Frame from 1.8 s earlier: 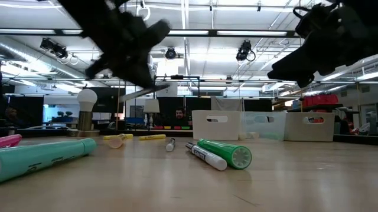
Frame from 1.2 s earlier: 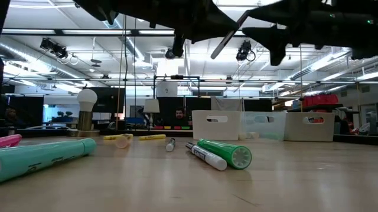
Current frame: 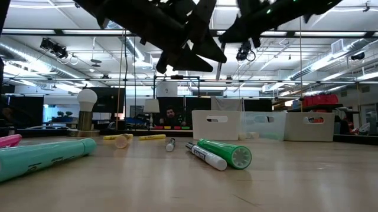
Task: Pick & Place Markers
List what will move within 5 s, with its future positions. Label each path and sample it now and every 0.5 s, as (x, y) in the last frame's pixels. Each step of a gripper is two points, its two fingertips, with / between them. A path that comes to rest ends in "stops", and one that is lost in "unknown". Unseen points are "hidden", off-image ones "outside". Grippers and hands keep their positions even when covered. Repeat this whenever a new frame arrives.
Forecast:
slim grey marker: (221, 60) (219, 81) (217, 101) (215, 119) hidden hidden hidden hidden hidden hidden hidden
pale orange highlighter: (122, 141) (121, 141) (119, 141) (118, 141) (120, 141) (120, 141) (120, 141) (119, 141) (119, 141) (117, 140) (132, 129)
robot's left gripper: (214, 68)/(226, 59) (213, 69)/(225, 60) (213, 69)/(225, 61) (213, 69)/(225, 61) (213, 69)/(225, 61) (210, 74)/(222, 66) (181, 73)/(190, 66) (125, 99)/(132, 98) (114, 109)/(135, 106) (116, 141)/(133, 141) (142, 131)/(148, 131)
robot's right gripper: (220, 40)/(220, 41) (207, 101)/(208, 101) (207, 108)/(208, 109) (211, 113)/(214, 115) (214, 93)/(216, 94) (223, 55)/(225, 57) (266, 29)/(264, 31) (276, 63)/(273, 66) (271, 61)/(264, 73) (271, 60)/(265, 74) (280, 87)/(275, 95)

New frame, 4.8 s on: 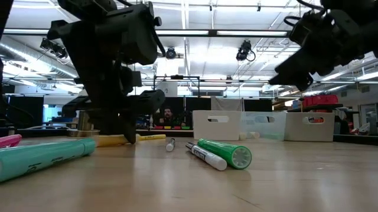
pale orange highlighter: (115, 140) (181, 77) (230, 22) (230, 22) (233, 40) (243, 76) (252, 112) (259, 132) (260, 135) stops
robot's left gripper: (126, 143)/(133, 143) (206, 83)/(210, 80) (240, 13)/(243, 7) (239, 12)/(243, 6) (231, 18)/(242, 5) (219, 41)/(232, 31) (219, 42)/(231, 33) (219, 42)/(231, 33) (218, 35)/(230, 24) (153, 76)/(165, 74) (117, 110)/(132, 112)
robot's right gripper: (274, 72)/(269, 83) (282, 93)/(276, 103) (259, 29)/(251, 44) (217, 18)/(215, 31) (228, 49)/(229, 51) (252, 87)/(254, 88) (254, 125)/(257, 126) (257, 130)/(261, 131) (253, 116)/(259, 118) (249, 52)/(249, 57) (290, 85)/(285, 92)

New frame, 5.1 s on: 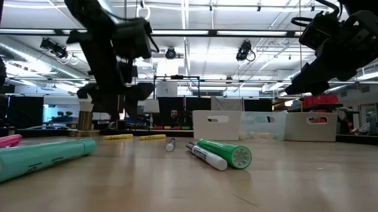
yellow marker: (118, 137) (118, 137) (110, 137) (148, 114) (199, 37) (217, 15) (219, 16) (242, 34) (277, 57) hidden hidden
robot's left gripper: (119, 118)/(135, 120) (108, 136)/(121, 136) (105, 141)/(107, 141) (137, 122)/(139, 122) (200, 32)/(201, 30) (216, 17)/(217, 15) (217, 17)/(218, 13) (212, 36)/(218, 26) (210, 54)/(219, 42) stops
robot's right gripper: (291, 85)/(285, 93) (280, 68)/(275, 76) (280, 67)/(274, 76) (279, 67)/(274, 75) (261, 43)/(256, 54) (235, 0)/(231, 21) outside/(225, 5) (239, 13)/(239, 15) (285, 69)/(286, 69) (288, 113)/(290, 113) (288, 120)/(291, 120)

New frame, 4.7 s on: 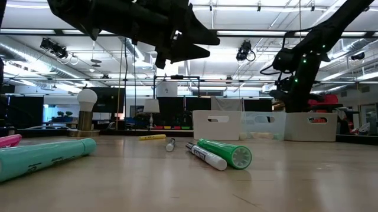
yellow marker: hidden hidden hidden hidden hidden hidden hidden hidden (56, 141) (152, 90) (248, 40)
teal highlighter: (40, 160) (40, 160) (40, 160) (40, 160) (40, 160) (40, 160) (40, 160) (40, 160) (56, 161) (76, 162) (96, 163)
robot's left gripper: (210, 54)/(219, 42) (210, 54)/(219, 42) (211, 50)/(219, 37) (200, 42)/(211, 31) (176, 17)/(188, 4) (69, 94)/(85, 86) (0, 150)/(19, 152) (28, 161)/(40, 164) (73, 141)/(76, 141) (190, 81)/(192, 81) (271, 27)/(273, 25)
robot's right gripper: (289, 120)/(291, 120) (288, 120)/(292, 120) (285, 119)/(293, 119) (265, 93)/(272, 94) (267, 63)/(262, 69) (293, 84)/(284, 91) (287, 69)/(277, 76) (287, 69)/(277, 76) (281, 72)/(274, 78) (274, 74)/(270, 82) (276, 19)/(260, 40)

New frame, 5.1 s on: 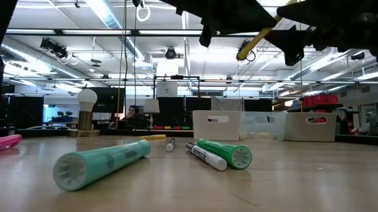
yellow marker: (267, 29) (266, 31) (270, 49) (295, 74) hidden hidden hidden hidden hidden hidden hidden
teal highlighter: (100, 163) (146, 165) (181, 167) (194, 168) (199, 169) (205, 169) stops
white marker with black lettering: (207, 157) (207, 157) (210, 157) (218, 157) (220, 157) stops
green highlighter: (226, 153) (226, 153) (226, 153) (233, 153) (235, 153) stops
robot's left gripper: (271, 26)/(274, 24) (271, 27)/(274, 24) (248, 65)/(261, 56) (242, 71)/(257, 62) (242, 71)/(257, 62) (242, 71)/(257, 62) (242, 71)/(257, 62) (242, 71)/(257, 62) (223, 77)/(238, 71) (149, 98)/(162, 99) (156, 125)/(176, 120)
robot's right gripper: (276, 14)/(261, 35) (274, 15)/(269, 21) (270, 33)/(270, 35) (291, 63)/(292, 63) (286, 109)/(288, 109) (288, 126)/(292, 126) (286, 125)/(290, 125) (277, 120)/(281, 119) (268, 65)/(270, 65) (277, 36)/(277, 36) (302, 40)/(299, 43)

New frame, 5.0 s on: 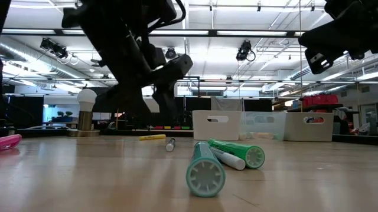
slim grey marker: (171, 145) (171, 145) (163, 142) (177, 125) (196, 105) (215, 85) (215, 113) (216, 116) (216, 118) hidden hidden
robot's left gripper: (156, 125)/(176, 120) (163, 140)/(179, 136) (161, 148)/(170, 147) (166, 139)/(169, 139) (223, 54)/(226, 53) (221, 86)/(223, 85) (219, 116)/(221, 115) (215, 119)/(217, 118) (219, 120)/(222, 119) (216, 127)/(219, 126) (213, 129)/(217, 129)
robot's right gripper: (302, 40)/(299, 43) (302, 38)/(298, 42) (302, 39)/(298, 42) (303, 42)/(299, 45) (303, 42)/(299, 45) (303, 43)/(299, 46) (303, 46)/(299, 49) (303, 48)/(299, 51) stops

